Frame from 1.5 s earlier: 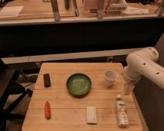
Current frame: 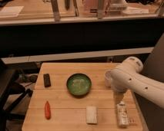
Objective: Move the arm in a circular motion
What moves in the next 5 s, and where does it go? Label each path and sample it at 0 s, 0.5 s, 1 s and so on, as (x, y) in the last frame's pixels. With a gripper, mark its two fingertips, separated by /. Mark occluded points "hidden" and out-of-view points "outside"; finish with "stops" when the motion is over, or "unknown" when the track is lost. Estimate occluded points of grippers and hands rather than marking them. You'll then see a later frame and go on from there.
robot's right gripper: (118, 103)/(112, 83) (112, 106)/(104, 85) (109, 106)/(101, 86) (100, 105)/(92, 86) (95, 103)/(86, 85) (93, 100)/(84, 82) (96, 96)/(88, 79) (100, 94)/(92, 77) (101, 92)/(95, 76) (97, 92)/(90, 75) (98, 91)/(91, 75)

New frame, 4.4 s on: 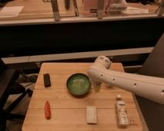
robot's right gripper: (98, 92)/(91, 76) (97, 91)/(90, 75) (99, 91)/(93, 74) (95, 91)/(89, 75) (97, 90)/(91, 74) (97, 90)/(92, 74) (99, 90)/(93, 74) (99, 89)/(93, 74) (100, 89)/(94, 74) (101, 90)/(95, 74) (102, 90)/(97, 74)

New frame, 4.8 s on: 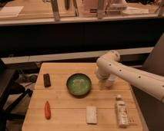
robot's right gripper: (102, 90)/(96, 74) (103, 90)/(97, 74) (104, 91)/(98, 75) (104, 91)/(99, 76) (105, 92)/(100, 76) (106, 92)/(101, 77) (107, 93)/(102, 77) (108, 93)/(103, 77) (109, 94)/(103, 78) (108, 95)/(102, 78) (105, 95)/(99, 79)

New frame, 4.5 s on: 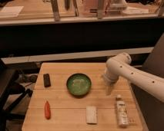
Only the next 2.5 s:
robot's right gripper: (108, 95)/(102, 78) (105, 95)/(99, 79) (104, 95)/(98, 79) (103, 94)/(97, 78) (102, 94)/(96, 78) (102, 93)/(97, 77)

